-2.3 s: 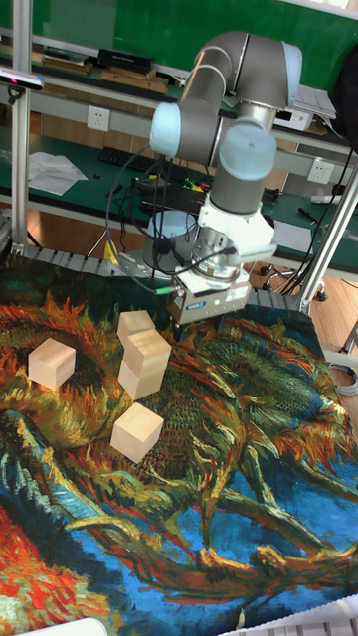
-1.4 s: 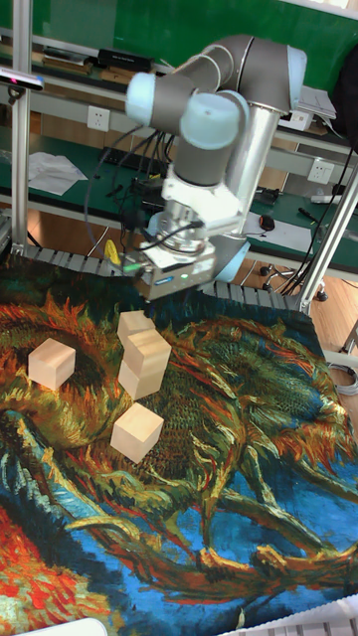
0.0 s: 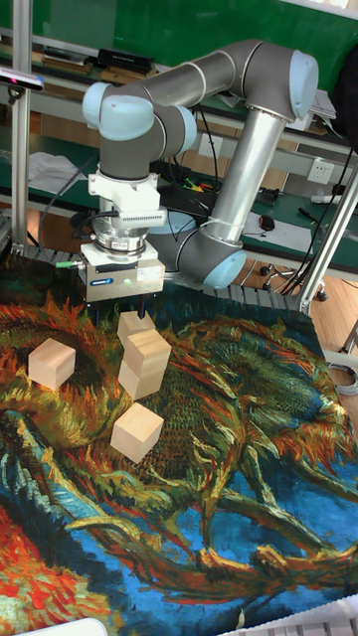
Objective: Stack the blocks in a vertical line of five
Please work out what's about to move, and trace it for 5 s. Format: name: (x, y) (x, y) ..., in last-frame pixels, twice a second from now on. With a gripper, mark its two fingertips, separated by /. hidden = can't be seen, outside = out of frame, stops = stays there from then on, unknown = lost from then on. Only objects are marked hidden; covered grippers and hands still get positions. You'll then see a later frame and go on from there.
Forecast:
two-finger parallel gripper: (96, 326)/(142, 318) (94, 324)/(141, 318) (93, 323)/(139, 319) (96, 319)/(138, 316) (98, 314)/(139, 311) (98, 308)/(140, 305) (99, 305)/(142, 302) (100, 305)/(144, 303) (104, 305)/(147, 304) (111, 305)/(152, 303) (114, 315)/(156, 313)

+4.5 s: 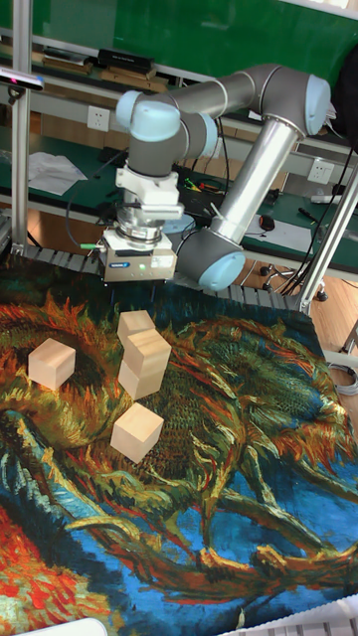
two-finger parallel gripper: (111, 305)/(152, 303) (114, 315)/(156, 313) (115, 321)/(157, 318) (115, 326)/(157, 323) (113, 330)/(156, 326) (113, 333)/(156, 328) (115, 334)/(156, 330) (117, 335)/(155, 331) (119, 335)/(153, 331) stops

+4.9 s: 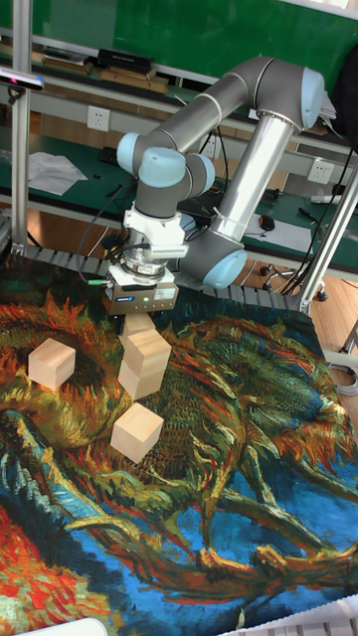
light wooden cube: (136, 329) (136, 329) (136, 329) (136, 330) (135, 330) (135, 331) (135, 329) (135, 327) (136, 317) (135, 305) (131, 295)
two-finger parallel gripper: (120, 335)/(150, 332) (120, 336)/(150, 332) (120, 337)/(150, 333) (119, 337)/(150, 333) (119, 337)/(150, 333) (119, 337)/(149, 333) (119, 335)/(150, 331) (119, 333)/(150, 329) (119, 323)/(152, 319) (118, 310)/(152, 305) (114, 301)/(149, 295)

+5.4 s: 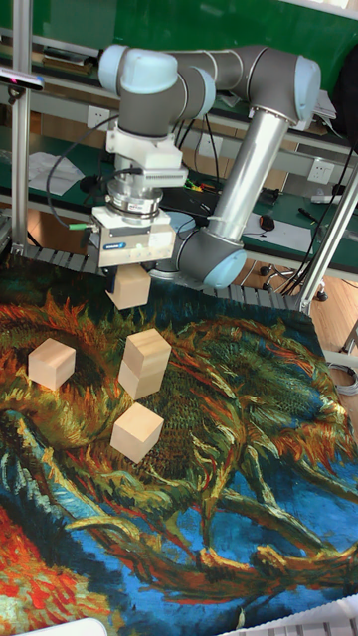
light wooden cube: (128, 287) (131, 286) (133, 287) (133, 291) (134, 294) (140, 301) (146, 307) (153, 314) (153, 320) (153, 325) (153, 327)
two-finger parallel gripper: (110, 293)/(147, 287) (113, 293)/(150, 286) (115, 294)/(152, 286) (115, 297)/(152, 289) (115, 300)/(152, 292) (121, 307)/(159, 299) (127, 314)/(165, 306) (134, 321)/(172, 312) (135, 328)/(171, 316) (136, 335)/(171, 320) (136, 337)/(171, 322)

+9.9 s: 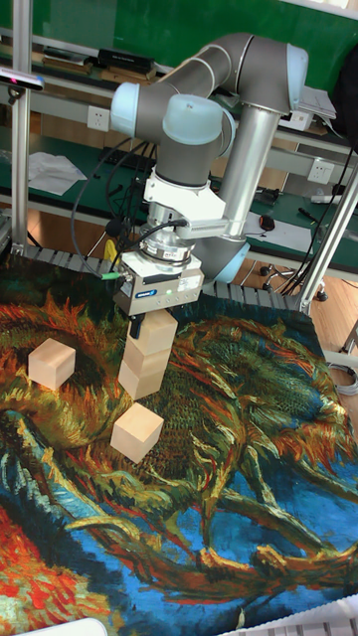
two-finger parallel gripper: (134, 338)/(171, 327) (134, 338)/(171, 327) (135, 338)/(171, 327) (135, 338)/(170, 327) (134, 337)/(170, 326) (134, 337)/(170, 326) (134, 338)/(170, 327) (134, 338)/(171, 328) (135, 339)/(172, 328) (136, 335)/(175, 323) (137, 330)/(179, 319)

